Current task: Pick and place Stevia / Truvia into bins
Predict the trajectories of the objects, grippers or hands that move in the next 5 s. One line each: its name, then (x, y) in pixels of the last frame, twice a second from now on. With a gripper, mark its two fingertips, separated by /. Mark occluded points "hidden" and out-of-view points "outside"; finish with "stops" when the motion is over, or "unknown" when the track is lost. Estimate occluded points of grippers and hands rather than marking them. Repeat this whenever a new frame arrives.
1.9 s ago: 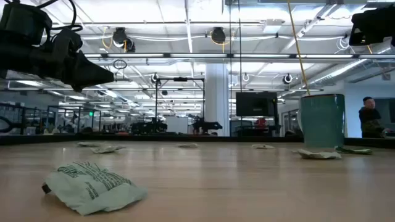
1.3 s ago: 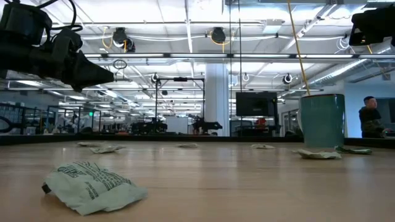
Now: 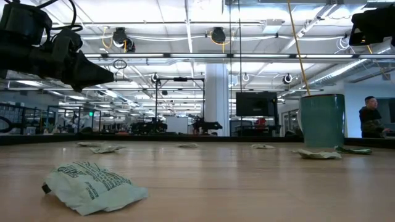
white sweetener packet: (90, 145) (90, 145) (90, 145) (90, 145) (90, 145) (96, 144) (101, 144) (105, 143) hidden hidden hidden
robot's left gripper: (113, 79)/(113, 75) (113, 79)/(113, 75) (115, 64)/(115, 61) (108, 95)/(110, 91) (84, 129)/(86, 128) (89, 141)/(90, 141) (95, 140)/(97, 140) (96, 147)/(96, 147) (80, 108)/(80, 108) outside outside
robot's right gripper: (364, 12)/(355, 15) (364, 12)/(355, 15) (364, 12)/(355, 14) outside outside outside/(333, 1) outside/(333, 0) outside/(333, 0) outside/(333, 0) (337, 1)/(333, 5) outside

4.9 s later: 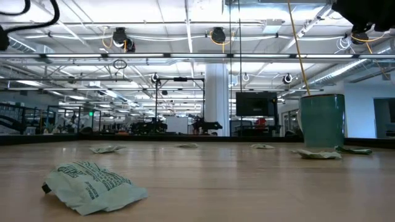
white sweetener packet: (263, 147) (263, 147) (263, 147) (263, 147) (263, 147) (263, 147) (260, 146) (234, 119) (214, 95) (210, 89) (207, 90)
robot's left gripper: outside outside outside outside (111, 66)/(111, 64) (129, 59)/(130, 59) (131, 62)/(132, 61) (142, 58)/(143, 57) (185, 81)/(188, 79) (197, 82)/(203, 78) (200, 79)/(201, 79)
robot's right gripper: outside/(333, 2) outside outside (291, 22)/(290, 24) (255, 86)/(257, 87) (259, 138)/(261, 135) (261, 146)/(261, 145) (229, 121)/(229, 121) (208, 84)/(208, 84) stops

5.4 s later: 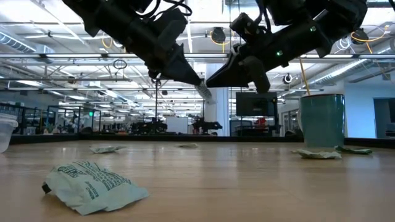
white sweetener packet: (203, 91) (120, 82) hidden hidden hidden hidden hidden hidden hidden hidden hidden
white sweetener packet: (187, 146) (187, 146) (187, 146) (187, 146) (187, 146) (187, 146) (187, 145) (186, 143) (182, 128) (176, 105) (173, 96)
robot's left gripper: (198, 82)/(199, 82) (131, 73)/(131, 73) outside outside outside (69, 64)/(67, 58) (116, 67)/(117, 65) (116, 68)/(117, 67) (117, 68)/(118, 67) (143, 74)/(141, 75) (167, 78)/(166, 80)
robot's right gripper: (209, 85)/(209, 84) (216, 98)/(217, 93) (217, 100)/(218, 95) (217, 100)/(218, 95) (212, 98)/(212, 94) (207, 99)/(206, 96) (195, 140)/(197, 134) (198, 144)/(199, 142) (195, 132)/(195, 132) (186, 99)/(186, 99) (189, 102)/(189, 102)

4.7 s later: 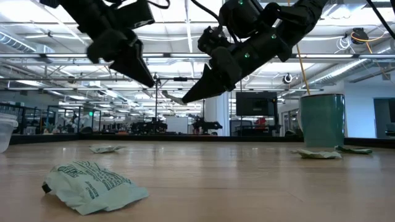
white sweetener packet: (174, 98) (172, 94) (170, 91) (170, 93) (169, 96) (113, 94) hidden hidden hidden hidden hidden
robot's left gripper: (154, 83)/(153, 85) (168, 77)/(167, 79) (171, 86)/(167, 91) (173, 93)/(171, 98) (172, 95)/(172, 95) (127, 96)/(127, 97) outside outside outside (58, 87)/(58, 88) (120, 113)/(122, 112)
robot's right gripper: (187, 100)/(187, 100) (186, 96)/(186, 96) (183, 91)/(183, 91) (183, 91)/(183, 91) (183, 91)/(183, 93) (189, 102)/(192, 107) (193, 106)/(194, 110) stops

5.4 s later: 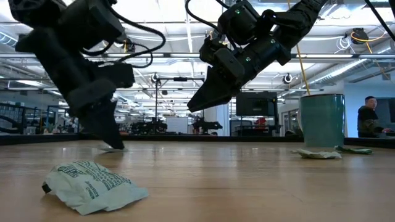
white sweetener packet: (112, 148) (127, 127) (143, 107) (153, 96) (162, 90) (166, 98) (167, 99) (165, 95) (164, 92) (164, 89) (155, 92)
robot's left gripper: (120, 148)/(121, 148) (130, 129)/(130, 129) (154, 98)/(154, 98) (170, 78)/(170, 78) (169, 79)/(170, 79) (165, 85)/(165, 85) (153, 99)/(153, 99) (153, 103)/(153, 102) (155, 104)/(154, 103) (159, 98)/(159, 97) (158, 99)/(158, 99)
robot's right gripper: (192, 106)/(194, 109) (191, 105)/(193, 108) (164, 91)/(168, 101) (163, 91)/(166, 99) (164, 94)/(165, 94) (171, 106)/(171, 107) (171, 106)/(171, 107) (168, 101)/(168, 101) (167, 101)/(167, 101) (165, 95)/(165, 95) (166, 96)/(166, 98)

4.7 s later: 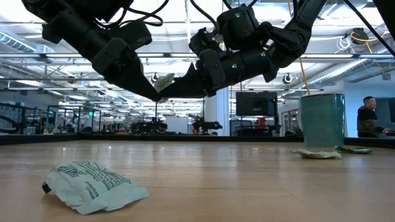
white sweetener packet: (164, 88) (149, 94) (9, 68) hidden hidden hidden hidden hidden hidden hidden hidden
green sweetener packet: (353, 150) (353, 150) (353, 150) (353, 150) (353, 150) (351, 150) (349, 150) (346, 150) (322, 146) (246, 85) (203, 70)
robot's left gripper: (159, 98)/(159, 98) (144, 104)/(143, 104) outside outside outside (75, 84)/(69, 78) (106, 76)/(101, 71) (108, 76)/(103, 72) (109, 76)/(103, 73) (128, 70)/(126, 68) (166, 57)/(163, 61)
robot's right gripper: (165, 95)/(165, 95) (168, 102)/(169, 103) (171, 109)/(173, 110) (171, 109)/(173, 110) (171, 109)/(173, 110) (218, 92)/(217, 90) (346, 103)/(343, 104) (353, 145)/(350, 141) (330, 143)/(329, 143) (246, 86)/(246, 86) (205, 69)/(205, 69)

